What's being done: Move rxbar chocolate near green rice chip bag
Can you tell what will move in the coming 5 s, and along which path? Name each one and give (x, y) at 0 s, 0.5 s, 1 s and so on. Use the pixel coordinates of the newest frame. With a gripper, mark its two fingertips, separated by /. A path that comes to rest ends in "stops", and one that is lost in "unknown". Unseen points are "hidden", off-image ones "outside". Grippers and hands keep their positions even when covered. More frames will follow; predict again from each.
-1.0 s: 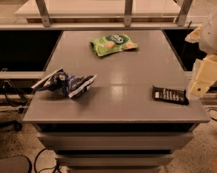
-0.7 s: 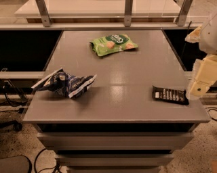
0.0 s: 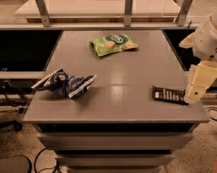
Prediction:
black chocolate rxbar: (170, 95) (170, 95) (170, 95) (170, 95) (170, 95) (170, 95) (169, 92) (166, 85) (161, 76) (157, 73) (145, 64)
robot gripper: (189, 101)/(180, 46) (187, 103)/(174, 53) (184, 105)/(169, 59) (183, 106)/(169, 63) (181, 108)/(168, 69) (179, 109)/(167, 76) (177, 102)/(168, 80) (173, 92)/(167, 78) (168, 82)/(162, 68) (163, 79)/(158, 64) (152, 69)/(146, 56)

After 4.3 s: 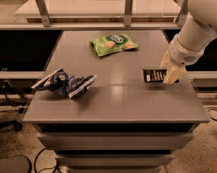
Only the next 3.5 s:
black chocolate rxbar: (161, 76) (149, 67) (138, 58) (129, 50) (125, 46) (121, 42) (120, 42) (121, 45)
robot gripper: (167, 82)/(162, 67) (156, 72)/(150, 59) (145, 62)/(138, 50) (136, 54)/(129, 43) (132, 51)/(126, 40) (128, 47)/(123, 37) stops

